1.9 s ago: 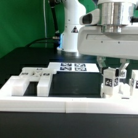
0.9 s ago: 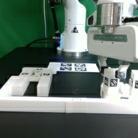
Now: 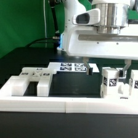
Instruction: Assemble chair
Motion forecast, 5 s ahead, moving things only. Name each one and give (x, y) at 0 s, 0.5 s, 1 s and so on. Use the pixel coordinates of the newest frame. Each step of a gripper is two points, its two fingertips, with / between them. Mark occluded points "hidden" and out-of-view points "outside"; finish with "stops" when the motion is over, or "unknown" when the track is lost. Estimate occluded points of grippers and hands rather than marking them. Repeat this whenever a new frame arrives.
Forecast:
white chair leg: (111, 82) (108, 82) (105, 82) (104, 82) (106, 82) (109, 82) (110, 82) (110, 82) (110, 82) (109, 82) (107, 82)
white chair seat: (120, 94) (118, 94) (116, 94) (116, 94) (117, 94) (119, 94) (120, 94) (120, 94) (120, 94) (119, 94) (118, 93)
white chair leg: (136, 83) (133, 84) (131, 84) (131, 84) (132, 84) (134, 83) (135, 83) (135, 83) (135, 83) (134, 83) (134, 83)
gripper: (93, 75)/(119, 77) (91, 75)/(116, 76) (98, 76)/(109, 76) (98, 75)/(110, 77) (104, 75)/(114, 77) (106, 75)/(114, 77) (102, 74)/(120, 78) (97, 74)/(122, 77) (96, 75)/(122, 76) (100, 75)/(115, 76) (102, 75)/(114, 76)

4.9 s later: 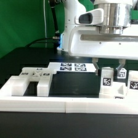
white chair leg: (107, 82) (109, 82) (110, 82) (111, 82) (110, 82) (109, 82) (109, 82) (107, 82) (105, 81) (102, 81) (101, 81)
white chair seat: (118, 94) (120, 93) (120, 93) (120, 93) (120, 94) (119, 94) (119, 94) (118, 94) (116, 93) (114, 93) (113, 93)
white chair leg: (133, 84) (135, 83) (136, 82) (136, 82) (135, 83) (135, 83) (135, 83) (134, 84) (133, 84) (129, 84) (128, 85)
gripper: (102, 75)/(113, 76) (104, 75)/(115, 77) (104, 75)/(113, 77) (106, 74)/(111, 77) (106, 74)/(110, 77) (101, 72)/(117, 78) (97, 73)/(121, 77) (96, 74)/(120, 76) (101, 74)/(112, 75) (97, 74)/(108, 75) (92, 69)/(110, 71)

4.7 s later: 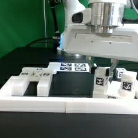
white chair leg: (101, 81) (101, 81) (101, 81) (101, 81) (101, 81) (101, 81) (101, 81) (101, 81) (101, 77) (101, 69) (99, 62)
white chair seat: (113, 93) (113, 93) (113, 93) (113, 93) (113, 93) (113, 93) (113, 93) (113, 93) (113, 90) (112, 82) (111, 74)
white chair leg: (128, 85) (127, 85) (127, 85) (127, 85) (127, 85) (127, 85) (127, 85) (127, 84) (128, 81) (128, 73) (126, 66)
gripper: (96, 74)/(107, 75) (92, 64)/(116, 66) (93, 60)/(118, 62) (93, 60)/(117, 62) (93, 73)/(115, 76) (91, 84)/(112, 88) (91, 86)/(106, 90) (98, 88)/(99, 88) (98, 85)/(99, 85) (97, 71)/(98, 71) (96, 71)/(97, 72)

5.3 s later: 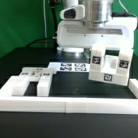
white chair leg: (98, 58) (91, 62) (88, 64) (83, 74) (80, 82) (80, 83) stops
white chair seat: (110, 69) (103, 68) (101, 66) (98, 73) (99, 74) stops
white chair leg: (125, 62) (117, 66) (113, 67) (108, 79) (99, 87) (98, 89) stops
gripper: (92, 62)/(94, 63) (88, 61)/(90, 61) (85, 59)/(86, 59) (81, 66)/(82, 66) (79, 67)/(82, 68) (70, 66)/(89, 69) (67, 65)/(87, 69) (60, 65)/(81, 69) (56, 67)/(77, 71) (54, 67)/(76, 70) (41, 68)/(65, 68)

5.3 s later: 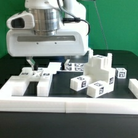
white chair backrest: (34, 80) (34, 80) (34, 80) (34, 80) (34, 80) (34, 80) (34, 80) (34, 80) (34, 79) (37, 74) (39, 61)
gripper: (37, 70)/(61, 69) (30, 71)/(53, 72) (30, 72)/(54, 73) (33, 75)/(55, 75) (33, 80)/(56, 81) (34, 82)/(56, 82) (34, 86)/(56, 87) (34, 86)/(56, 87) (40, 86)/(49, 87) (42, 82)/(52, 82) (45, 64)/(55, 63)

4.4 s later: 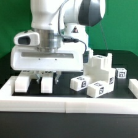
white chair backrest: (36, 77) (39, 61) (39, 58) (47, 50) (59, 43) (68, 42) (84, 40) (88, 42) (96, 43) (100, 45) (102, 47)
gripper: (42, 84)/(52, 85) (45, 66)/(55, 66) (44, 65)/(55, 65) (52, 56)/(63, 56) (64, 47)/(74, 47) (65, 48)/(75, 48) (81, 43)/(90, 44) (86, 46)/(95, 47) (94, 46)/(102, 47) (100, 47)/(109, 49) (99, 51)/(108, 52)

